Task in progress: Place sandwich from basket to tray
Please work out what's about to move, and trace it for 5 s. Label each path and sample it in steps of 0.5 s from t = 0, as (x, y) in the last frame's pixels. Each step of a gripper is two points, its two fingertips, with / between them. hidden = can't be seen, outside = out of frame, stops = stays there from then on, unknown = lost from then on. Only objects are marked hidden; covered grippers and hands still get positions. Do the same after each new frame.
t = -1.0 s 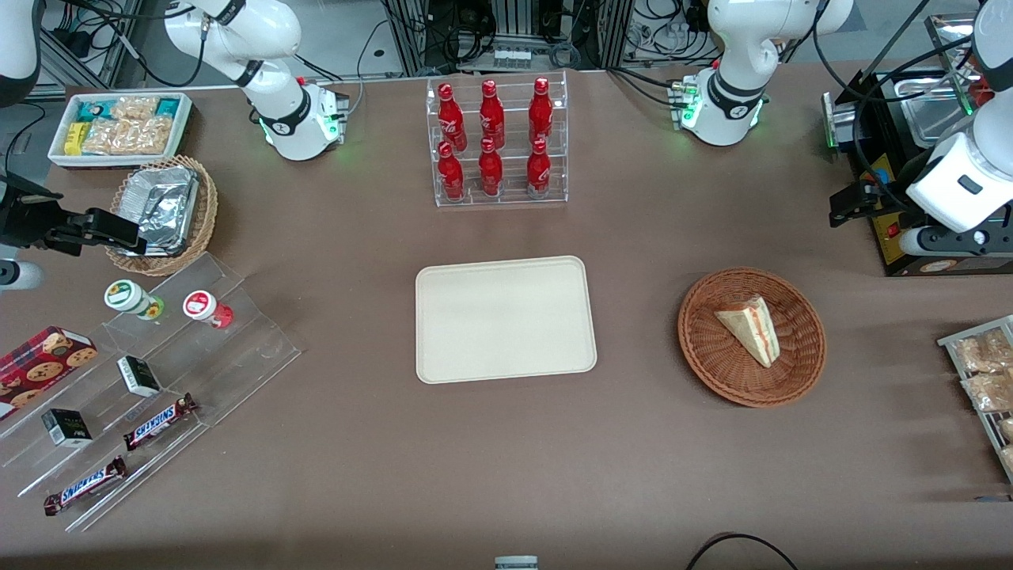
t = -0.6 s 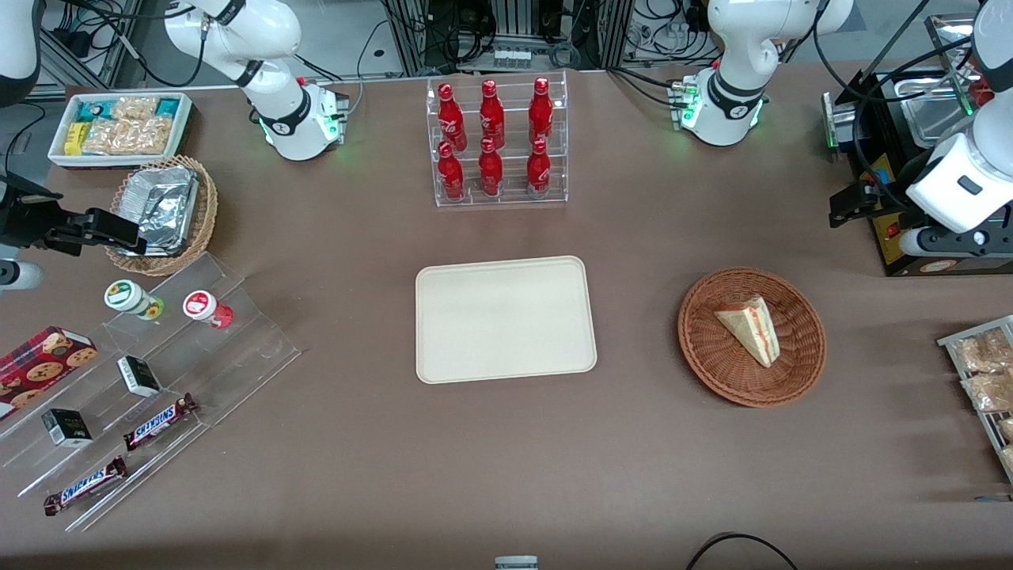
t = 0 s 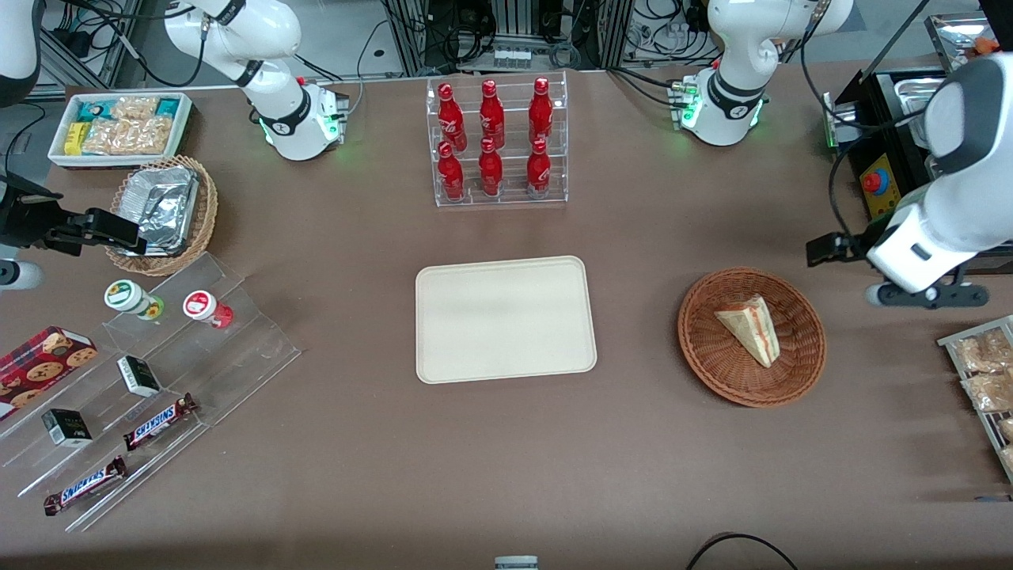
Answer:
triangular sandwich: (752, 328) (752, 328) (752, 328) (752, 328) (752, 328) (752, 328) (752, 328) (744, 327) (691, 319) (615, 314) (545, 314)
gripper: (812, 261)/(870, 261) (786, 289)/(838, 286) (767, 309)/(813, 298) (753, 319)/(791, 298) (736, 319)/(772, 298) (733, 321)/(767, 300) (742, 316)/(756, 307) (748, 309)/(756, 305) (687, 298)/(694, 296) (611, 284)/(618, 283) (537, 284)/(544, 283)

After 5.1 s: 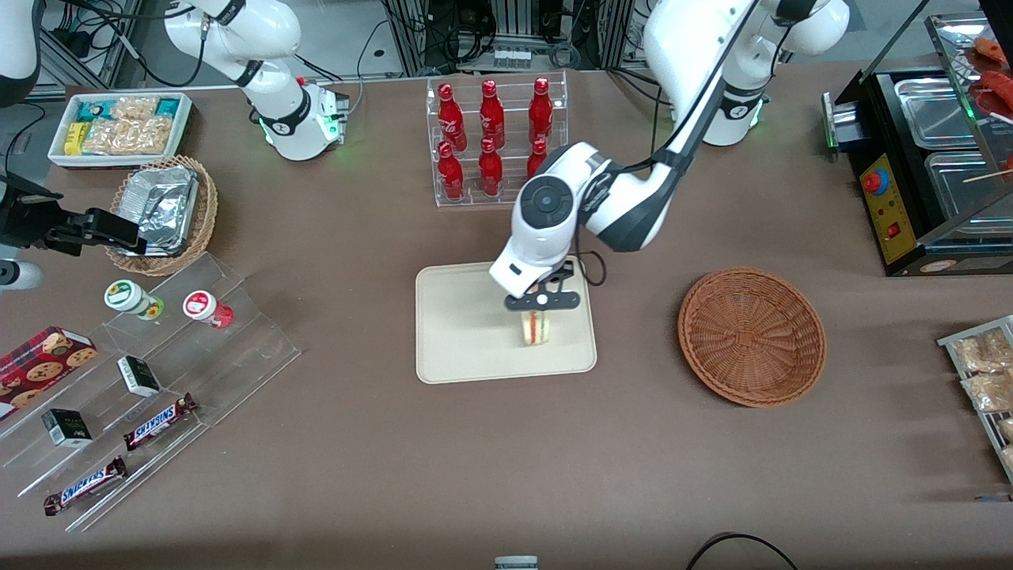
triangular sandwich: (535, 314) (509, 317) stops
gripper: (531, 286)/(538, 285) (505, 293)/(512, 293) (505, 296)/(512, 296) (507, 297)/(514, 296) (501, 298)/(520, 296) (487, 294)/(532, 289) (517, 292)/(567, 290) (616, 312)/(670, 310) (705, 298)/(760, 302) (766, 258)/(823, 262) (839, 229)/(904, 228)

